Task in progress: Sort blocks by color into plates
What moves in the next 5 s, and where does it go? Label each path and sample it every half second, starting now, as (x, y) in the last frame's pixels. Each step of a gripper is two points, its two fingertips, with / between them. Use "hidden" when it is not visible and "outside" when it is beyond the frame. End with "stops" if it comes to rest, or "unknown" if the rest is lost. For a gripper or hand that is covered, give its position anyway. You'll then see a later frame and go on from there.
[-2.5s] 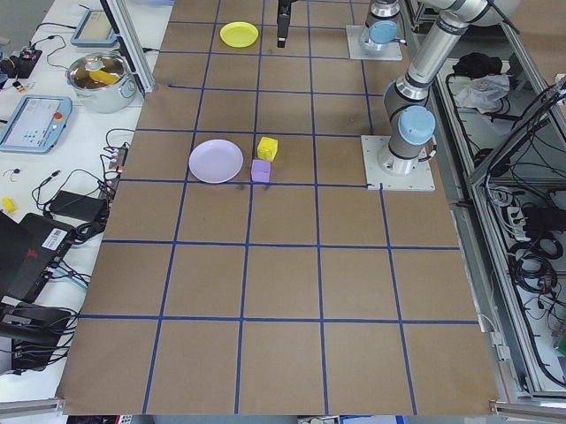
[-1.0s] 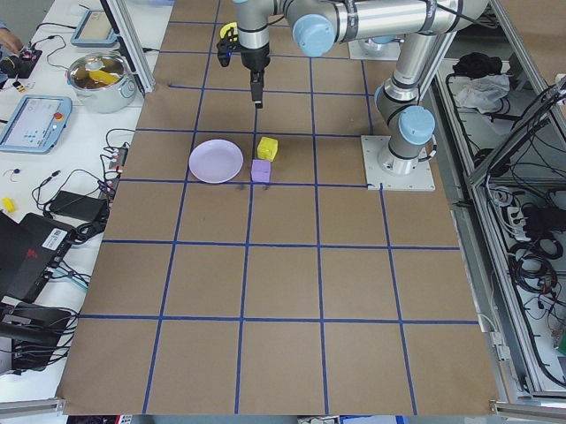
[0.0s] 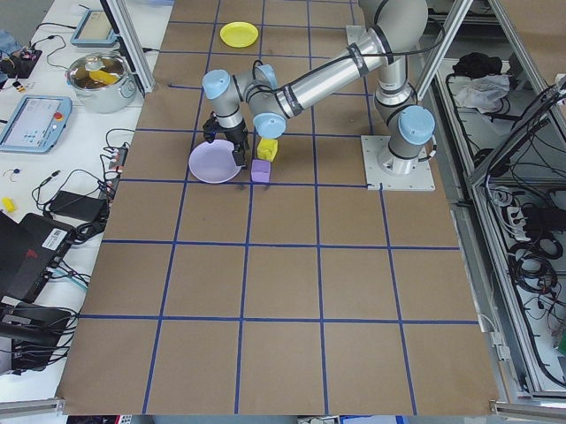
right gripper: (242, 170)/(245, 162) (248, 175)/(252, 164) (254, 180)/(258, 167) (260, 184)/(264, 169) (255, 177)/(260, 164) (255, 174)/(260, 162) (256, 172)/(261, 159) (254, 174)/(260, 161) (254, 176)/(260, 163) (257, 176)/(263, 164) (261, 176)/(266, 165)

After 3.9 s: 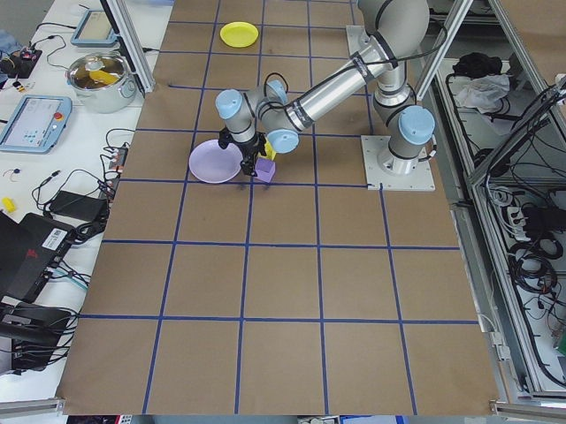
purple block: (264, 170) (266, 170) (267, 170) (268, 169) (244, 161) (232, 158) (224, 157) (217, 156) (212, 159) stops
right gripper: (253, 176)/(260, 163) (257, 176)/(263, 164) (261, 176)/(265, 165) (263, 176)/(267, 165) (242, 168)/(245, 156) (231, 165)/(235, 153) (223, 163)/(226, 151) (218, 157)/(221, 146) (218, 146)/(222, 136) (221, 138)/(225, 128) (239, 143)/(244, 133)

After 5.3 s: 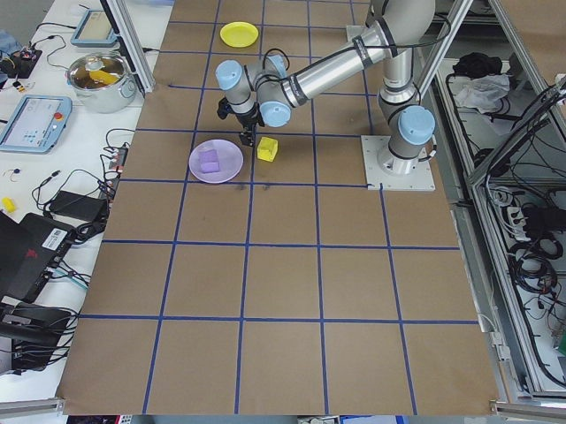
yellow block: (267, 148) (267, 148) (267, 148) (269, 146) (269, 132) (268, 94) (273, 83) (278, 72) stops
right gripper: (249, 147)/(255, 136) (256, 152)/(261, 140) (262, 156)/(267, 143) (264, 154)/(269, 141) (266, 140)/(270, 128) (267, 101)/(269, 90) (272, 89)/(274, 79) (278, 78)/(279, 68) (278, 74)/(278, 64) (274, 74)/(275, 64) (267, 79)/(268, 69)

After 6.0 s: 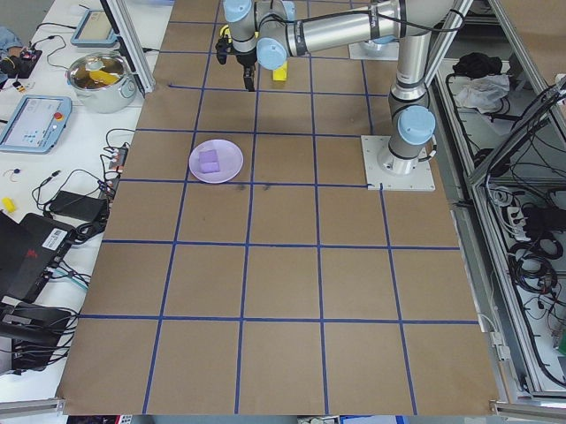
right gripper: (250, 92)/(251, 87) (257, 73)/(257, 69) (263, 55)/(263, 51) (266, 50)/(266, 47) (267, 48)/(268, 44) (268, 45)/(268, 42) stops
left gripper: outside outside outside (254, 13)/(254, 10) (255, 25)/(255, 21) (261, 38)/(261, 32) (269, 50)/(268, 42) (278, 61)/(277, 52) (283, 68)/(282, 59) (282, 71)/(281, 62) (281, 73)/(281, 64)

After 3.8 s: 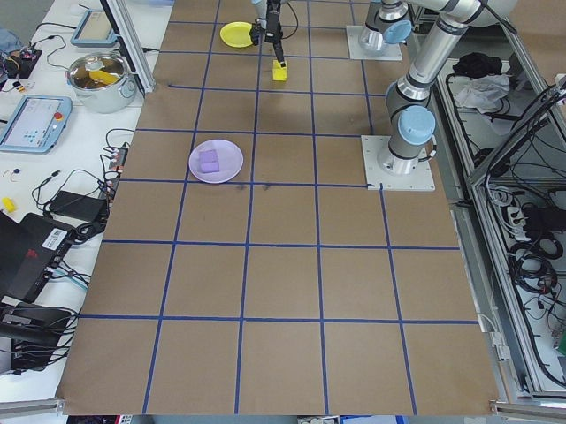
yellow block: (279, 71) (279, 71) (279, 71) (275, 66) (261, 52) (247, 39) (238, 29) (233, 24) (236, 27) (235, 31) (235, 33)
left gripper: (283, 67)/(282, 57) (282, 70)/(281, 60) (281, 72)/(281, 63) (276, 70)/(276, 61) (261, 55)/(261, 47) (247, 41)/(247, 34) (238, 31)/(239, 24) (235, 26)/(235, 19) (238, 27)/(239, 20) (239, 26)/(239, 18) (239, 19)/(240, 12)

